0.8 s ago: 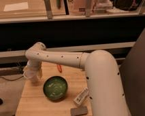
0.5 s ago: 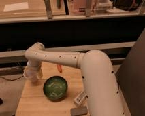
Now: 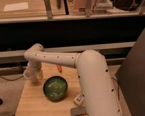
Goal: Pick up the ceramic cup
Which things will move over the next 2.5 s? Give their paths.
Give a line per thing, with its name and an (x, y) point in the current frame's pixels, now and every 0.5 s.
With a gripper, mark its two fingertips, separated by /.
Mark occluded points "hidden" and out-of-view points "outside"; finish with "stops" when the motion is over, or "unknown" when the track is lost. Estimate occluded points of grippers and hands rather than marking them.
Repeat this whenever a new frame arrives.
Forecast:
white ceramic cup: (31, 76) (31, 76) (31, 76) (29, 74) (28, 73) (27, 71)
robot's right gripper: (42, 78)/(28, 71) (42, 78)/(29, 72) (39, 77)/(32, 74) (35, 75)/(34, 75) (35, 74)/(34, 73) (34, 73)/(33, 72)

